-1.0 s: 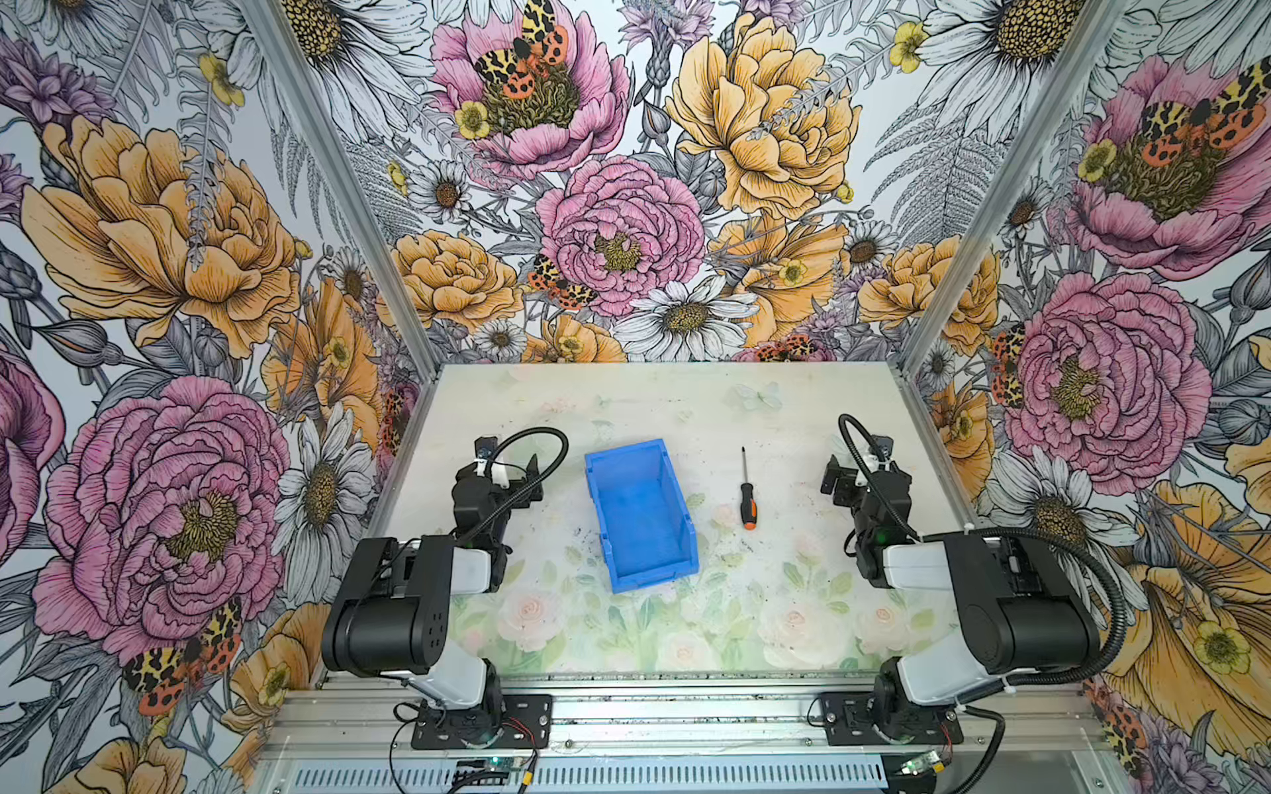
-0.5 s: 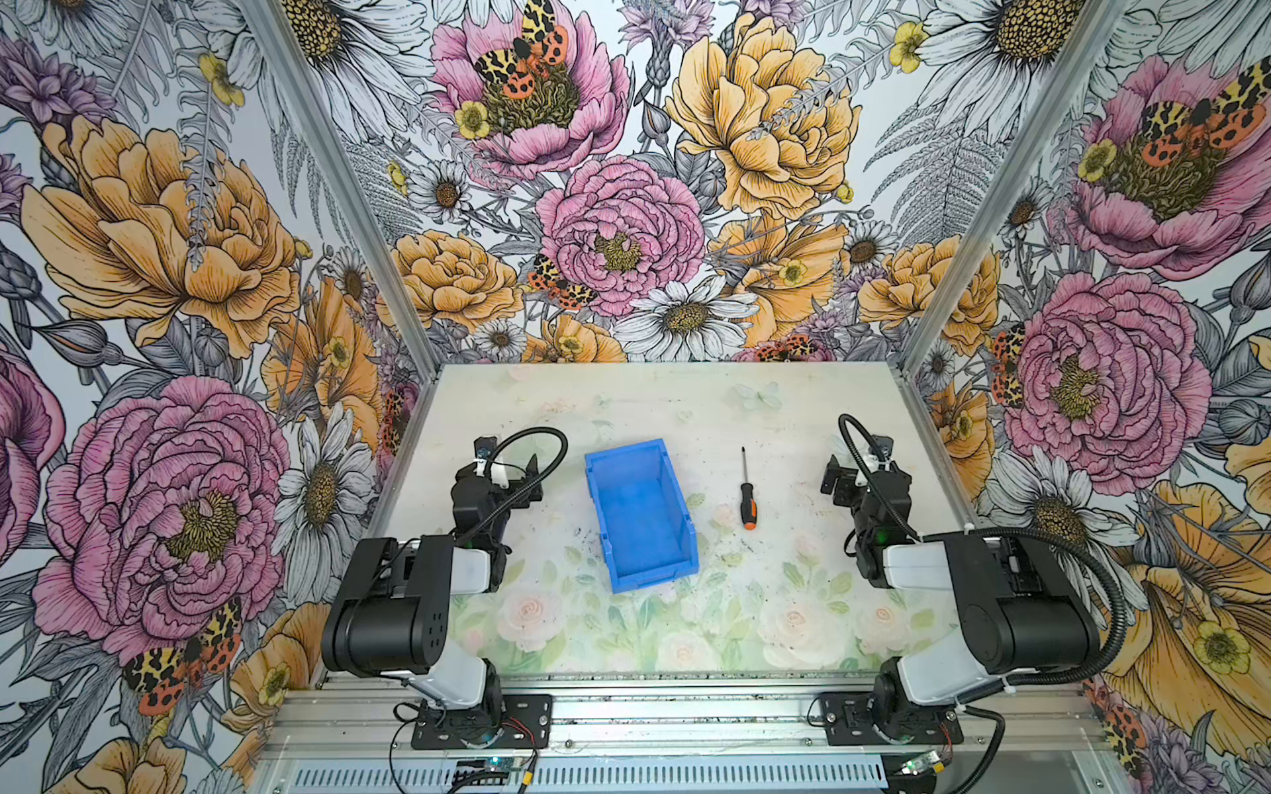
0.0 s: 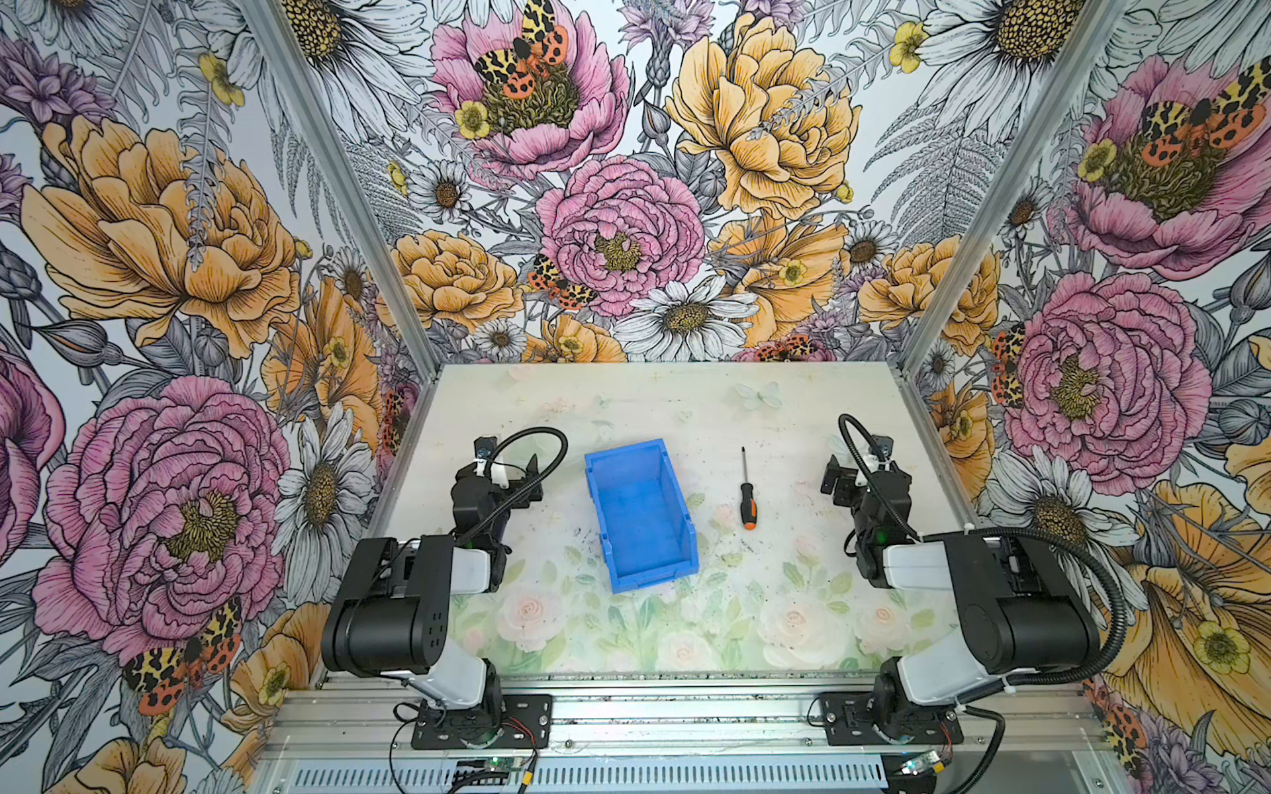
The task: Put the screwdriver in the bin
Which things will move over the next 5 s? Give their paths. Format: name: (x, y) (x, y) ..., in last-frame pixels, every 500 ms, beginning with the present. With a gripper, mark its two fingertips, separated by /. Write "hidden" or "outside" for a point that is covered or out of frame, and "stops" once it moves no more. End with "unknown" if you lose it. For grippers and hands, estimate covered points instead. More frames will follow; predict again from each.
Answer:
black and orange screwdriver: (747, 494) (747, 494) (747, 494) (747, 494) (747, 494) (747, 494) (751, 489) (739, 476) (672, 468) (639, 497) (633, 504)
left gripper: (496, 463)/(534, 459) (491, 461)/(529, 455) (488, 452)/(526, 447) (521, 476)/(551, 472) (542, 488)/(567, 486) (546, 499)/(568, 497) (544, 501)/(566, 499) (535, 501)/(559, 499) (524, 497)/(550, 493) stops
right gripper: (830, 461)/(864, 464) (831, 459)/(865, 463) (831, 448)/(864, 452) (794, 463)/(823, 465) (743, 492)/(768, 490) (739, 500)/(761, 497) (745, 500)/(759, 496) (734, 490)/(748, 486) (673, 489)/(686, 483) (641, 512)/(653, 506) (633, 516)/(645, 510)

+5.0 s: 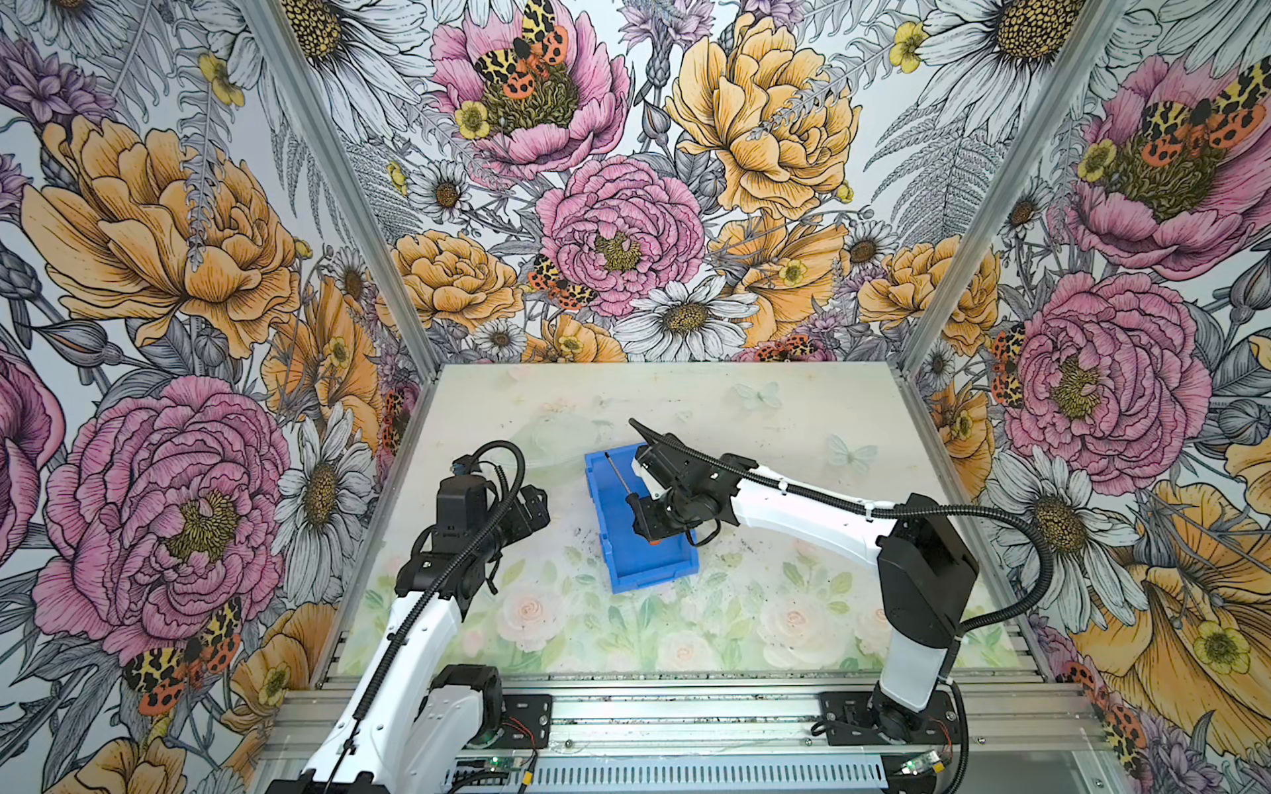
black and orange screwdriver: (633, 504) (633, 504) (637, 512) (633, 520) (618, 540) stops
left gripper: (520, 498)/(546, 496) (524, 500)/(550, 498) (528, 502)/(553, 498) (530, 502)/(556, 498) (528, 502)/(554, 498) (493, 496)/(524, 492) (465, 514)/(506, 508) (461, 520)/(504, 512) (481, 506)/(520, 498) (490, 457)/(528, 451) (496, 470)/(534, 464)
right gripper: (633, 516)/(645, 510) (633, 516)/(645, 510) (637, 524)/(649, 518) (633, 532)/(645, 526) (624, 528)/(649, 520) (725, 475)/(752, 473) (838, 502)/(872, 506) (842, 512)/(878, 516) (830, 465)/(864, 469) (826, 455)/(860, 461) (826, 455)/(860, 461)

